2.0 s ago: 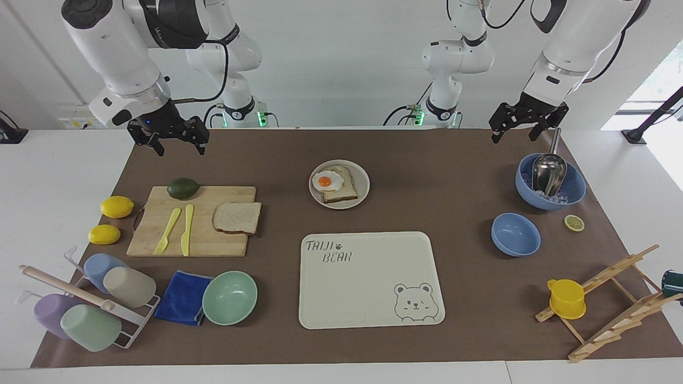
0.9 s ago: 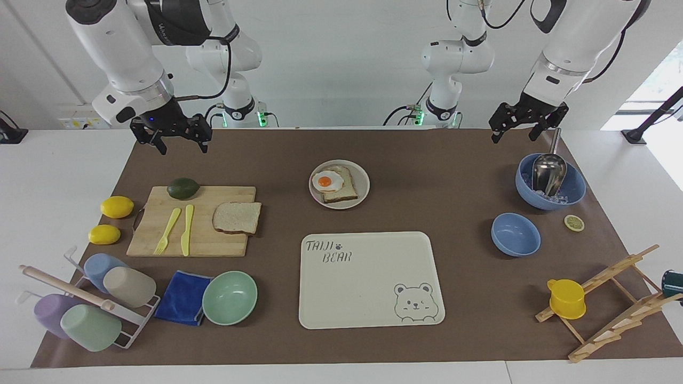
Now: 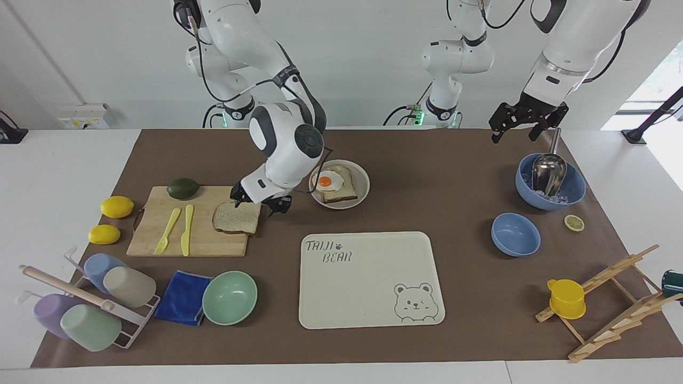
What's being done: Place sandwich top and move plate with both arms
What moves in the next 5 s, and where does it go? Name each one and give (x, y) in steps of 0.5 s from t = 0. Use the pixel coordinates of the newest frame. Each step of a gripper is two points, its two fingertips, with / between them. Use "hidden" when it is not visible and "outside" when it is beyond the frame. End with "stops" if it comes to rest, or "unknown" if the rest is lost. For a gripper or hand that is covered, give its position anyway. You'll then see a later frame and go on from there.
plain bread slice: (237, 218) (236, 218) (236, 218) (234, 218) (250, 205) (295, 184) (327, 177) (333, 180) stops
robot's right gripper: (237, 205)/(267, 214) (239, 215)/(266, 225) (241, 212)/(267, 221) (244, 215)/(256, 219) (252, 205)/(256, 207) (310, 170)/(313, 171) (340, 168)/(343, 169) (344, 171)/(352, 173) (328, 172)/(356, 177) (238, 185)/(273, 191) (196, 156)/(232, 163)

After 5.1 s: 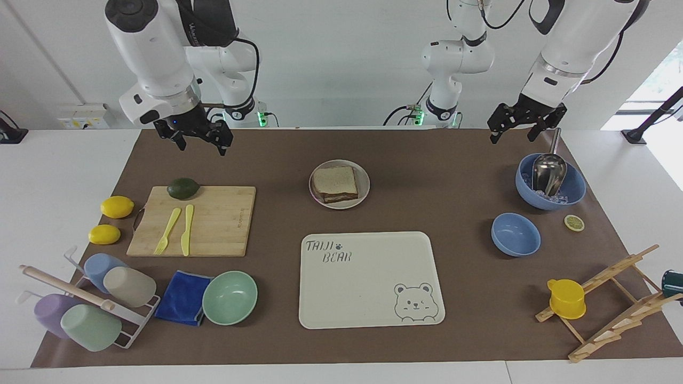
plain bread slice: (334, 180) (334, 180) (334, 180) (334, 180) (334, 180) (334, 180) (334, 180) (334, 182) (336, 188) (342, 190) (357, 216)
round white plate: (339, 185) (339, 185) (339, 185) (339, 185) (339, 185) (339, 185) (339, 185) (340, 186) (342, 191) (348, 192) (363, 217)
bread slice with fried egg: (337, 183) (337, 183) (337, 183) (337, 183) (337, 183) (337, 183) (337, 184) (337, 186) (339, 191) (344, 193) (358, 218)
robot's left gripper: (495, 141)/(530, 138) (455, 150)/(486, 150) (399, 164)/(428, 164) (369, 177)/(394, 175) (362, 180)/(382, 177) (360, 183)/(376, 181) (363, 183)/(369, 183) (364, 183)/(366, 183) (369, 186)/(370, 186) (377, 185)/(378, 185) (396, 208)/(397, 207)
robot's right gripper: (184, 147)/(222, 152) (143, 130)/(183, 132) (152, 140)/(190, 141) (139, 141)/(177, 142) stops

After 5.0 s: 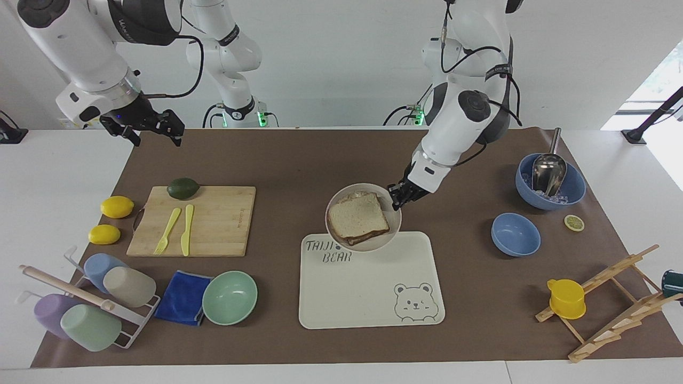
plain bread slice: (357, 217) (364, 259) (369, 273) stops
round white plate: (363, 218) (369, 258) (372, 274) stops
bread slice with fried egg: (359, 219) (365, 259) (368, 273) stops
robot's left gripper: (396, 208)/(397, 208) (402, 249)/(403, 249) (406, 265)/(407, 264) (401, 267)/(403, 267) (396, 266)/(413, 266) (413, 259)/(440, 259) (466, 215)/(498, 213) (491, 164)/(526, 161) (495, 140)/(530, 138) (498, 146)/(533, 145) (493, 134)/(527, 132)

